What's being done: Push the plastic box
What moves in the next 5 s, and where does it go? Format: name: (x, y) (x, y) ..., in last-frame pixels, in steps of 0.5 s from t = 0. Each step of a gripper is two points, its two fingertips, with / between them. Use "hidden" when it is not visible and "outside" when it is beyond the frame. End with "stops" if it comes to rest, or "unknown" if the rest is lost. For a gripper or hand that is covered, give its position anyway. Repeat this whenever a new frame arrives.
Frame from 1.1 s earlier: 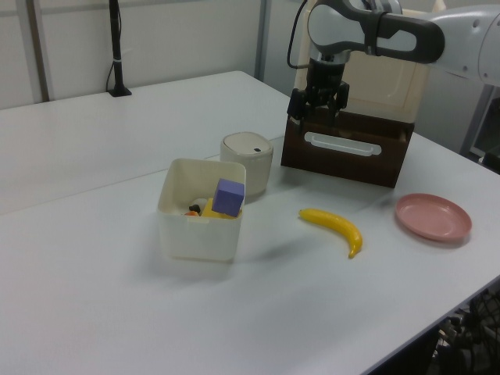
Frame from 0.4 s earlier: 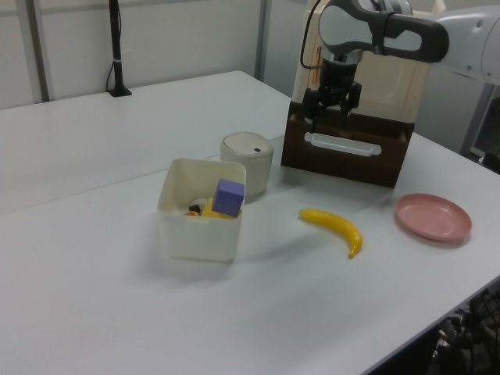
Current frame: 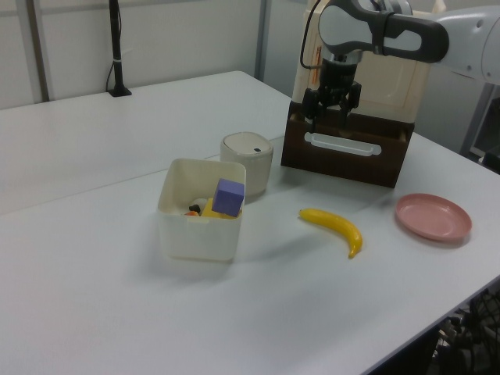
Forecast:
white plastic box with toys: (202, 209) (202, 209) (202, 209) (202, 209) (202, 209) (202, 209) (199, 209) (190, 209) stops
gripper: (340, 126)/(311, 132) (339, 126)/(310, 132) (335, 124)/(309, 132) (327, 127)/(315, 141) (301, 148)/(300, 164) (267, 172)/(268, 190) (249, 185)/(248, 205) (239, 190)/(237, 211) (236, 187)/(233, 209) (279, 151)/(270, 169) (329, 121)/(303, 132)

